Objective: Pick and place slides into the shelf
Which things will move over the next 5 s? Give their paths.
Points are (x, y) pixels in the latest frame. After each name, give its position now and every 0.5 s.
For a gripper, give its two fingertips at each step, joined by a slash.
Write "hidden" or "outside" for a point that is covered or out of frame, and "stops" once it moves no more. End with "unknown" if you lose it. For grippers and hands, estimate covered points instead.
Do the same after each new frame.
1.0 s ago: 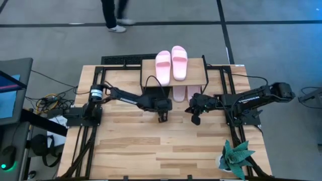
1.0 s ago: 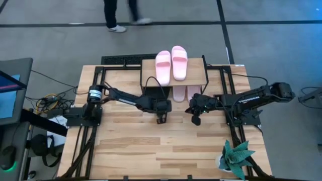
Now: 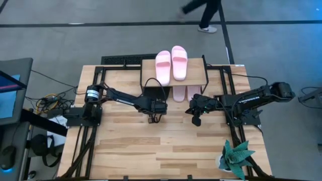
robot's left gripper: (153, 107)/(153, 107) (152, 103)/(152, 103) (153, 105)/(153, 105) (156, 99)/(156, 99) (136, 82)/(136, 82) (125, 79)/(125, 79) (118, 88)/(118, 88) (116, 92)/(116, 92) (122, 96)/(122, 96) stops
robot's right gripper: (185, 112)/(185, 112) (185, 112)/(185, 112) (185, 113)/(185, 113) (183, 109)/(183, 109) (183, 88)/(183, 88) (197, 84)/(197, 84) (200, 88)/(200, 88) (198, 92)/(198, 92) (197, 97)/(197, 97) (203, 94)/(203, 94) (205, 97)/(205, 97)

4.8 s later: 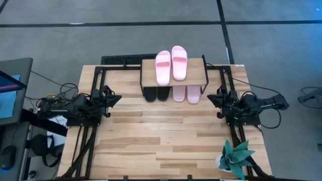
robot's left gripper: (122, 96)/(122, 96) (122, 94)/(122, 94) (122, 91)/(122, 91) (126, 107)/(126, 107) stops
robot's right gripper: (207, 96)/(207, 96) (203, 101)/(203, 101) (201, 98)/(201, 98) stops

